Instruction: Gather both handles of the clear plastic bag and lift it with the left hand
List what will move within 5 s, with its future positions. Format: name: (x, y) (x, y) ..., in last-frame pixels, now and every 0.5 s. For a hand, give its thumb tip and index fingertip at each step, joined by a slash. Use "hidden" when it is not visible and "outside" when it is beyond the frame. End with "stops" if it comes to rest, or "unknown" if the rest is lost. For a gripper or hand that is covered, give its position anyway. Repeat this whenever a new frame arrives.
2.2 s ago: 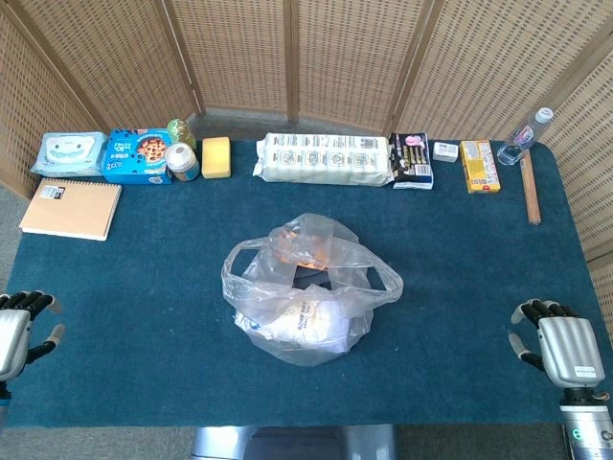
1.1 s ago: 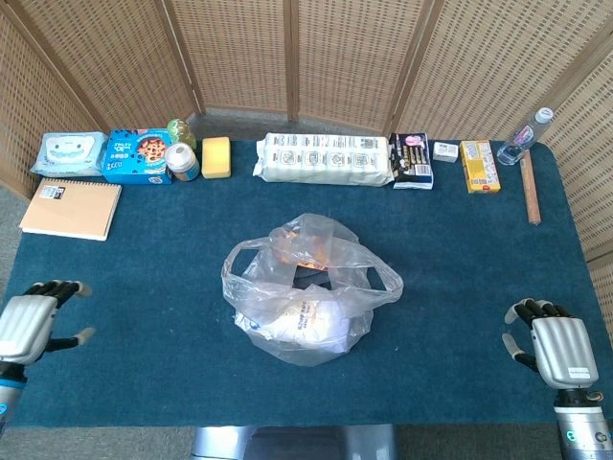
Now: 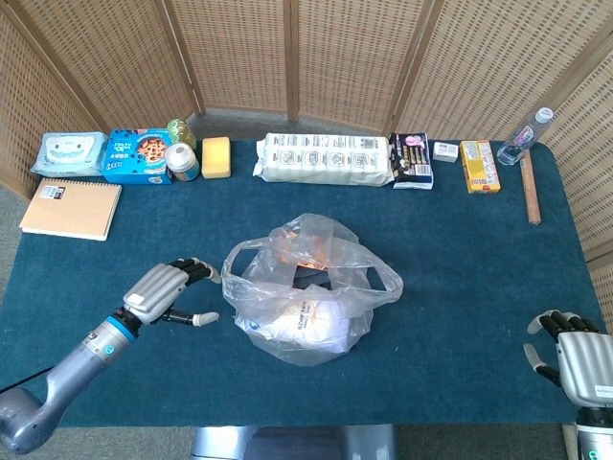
left robot hand: (218, 315)/(220, 282) (238, 311)/(241, 273) (257, 302)/(260, 263) (269, 291)/(277, 257) (273, 278)/(291, 252) (258, 259)/(296, 243) (246, 231)/(300, 237) (236, 215)/(292, 229) (212, 199)/(273, 213) (210, 192)/(273, 209) (229, 191)/(289, 213)
right robot hand: (526, 345)/(530, 332) (526, 346)/(531, 333) (524, 346)/(529, 333) (523, 346)/(527, 333) (522, 346)/(526, 334) (523, 348)/(527, 335) (524, 348)/(528, 335) (523, 346)/(528, 334) (513, 338)/(517, 324) (487, 318)/(488, 293) (468, 306)/(469, 265)

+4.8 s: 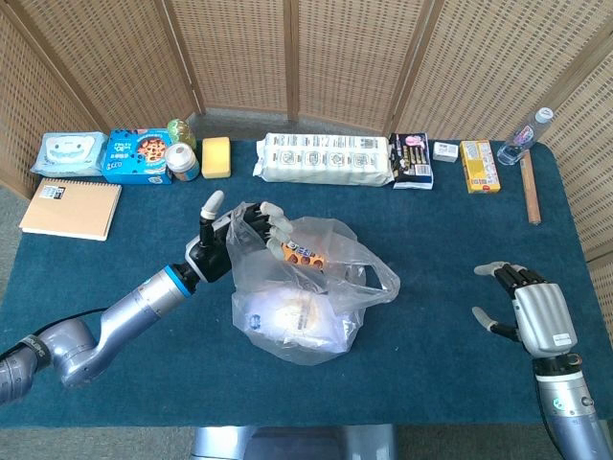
left robot hand: (221, 192)/(283, 213) (241, 191)/(298, 214) (247, 184)/(304, 208) (253, 180)/(310, 205) (247, 177)/(305, 201) (247, 177)/(304, 201) (246, 177)/(303, 201) (247, 175)/(304, 199) (252, 178)/(306, 203) stops
right robot hand: (474, 309)/(475, 271) (458, 301)/(460, 257) (419, 301)/(418, 257) (394, 295)/(390, 252) (410, 293)/(405, 250) (411, 298)/(405, 256) (392, 302)/(387, 262) (370, 299)/(371, 262) (365, 290)/(373, 264) (364, 284)/(373, 259) (370, 275)/(379, 250)

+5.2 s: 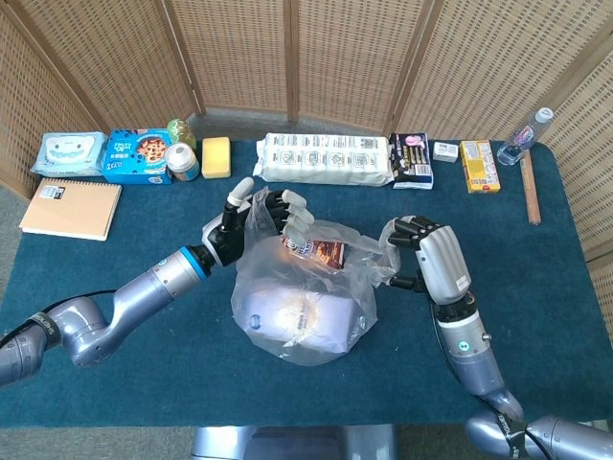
left robot hand: (251, 178)/(306, 203) (251, 176)/(306, 201) (249, 175)/(304, 200) (248, 173)/(305, 198) (253, 172)/(311, 197) (257, 175)/(315, 200) (267, 184)/(323, 210) (279, 195)/(331, 221) (289, 206)/(340, 235) (288, 211)/(343, 241) (296, 214)/(350, 241)
right robot hand: (373, 272)/(382, 246) (364, 279)/(353, 221) (354, 276)/(354, 213) (361, 262)/(369, 201) (365, 237)/(375, 184) (362, 220)/(378, 165) (362, 212)/(378, 155) (361, 204)/(377, 149) (356, 205)/(374, 151) (354, 207)/(371, 154) (354, 208)/(370, 155)

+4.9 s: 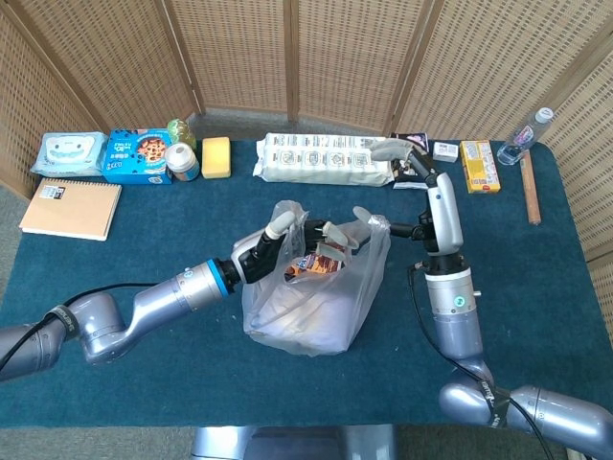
left robot hand: (292, 214)/(347, 241) (310, 214)/(361, 241) (329, 220)/(383, 245) (339, 224)/(398, 251) (347, 226)/(403, 255) (341, 223)/(401, 257) (330, 211)/(397, 250) (323, 205)/(392, 245) (326, 204)/(394, 243) (341, 197)/(409, 239) (337, 177)/(415, 217)
right robot hand: (354, 208)/(371, 155) (351, 209)/(367, 155) (344, 209)/(359, 157) (339, 209)/(355, 157) (334, 209)/(348, 158) (339, 203)/(352, 155) (348, 205)/(359, 158) (361, 217)/(371, 169) (386, 218)/(397, 170) (419, 200)/(437, 153) (428, 196)/(449, 149)

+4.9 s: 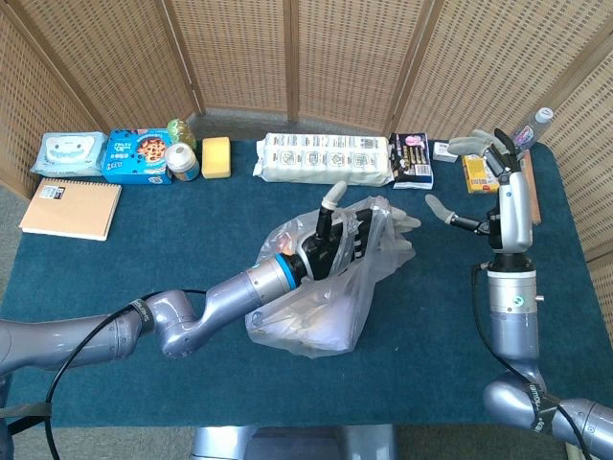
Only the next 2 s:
clear plastic bag of groceries: (323, 276) (316, 269) (308, 262) (316, 252) (328, 244)
left robot hand: (344, 182)/(420, 223) (309, 157)/(397, 193) (285, 142)/(346, 167) (315, 145)/(334, 154) (341, 151)/(336, 141)
right robot hand: (427, 196)/(448, 149) (431, 194)/(454, 147) (438, 195)/(461, 149) (438, 197)/(457, 162) (438, 209)/(451, 187)

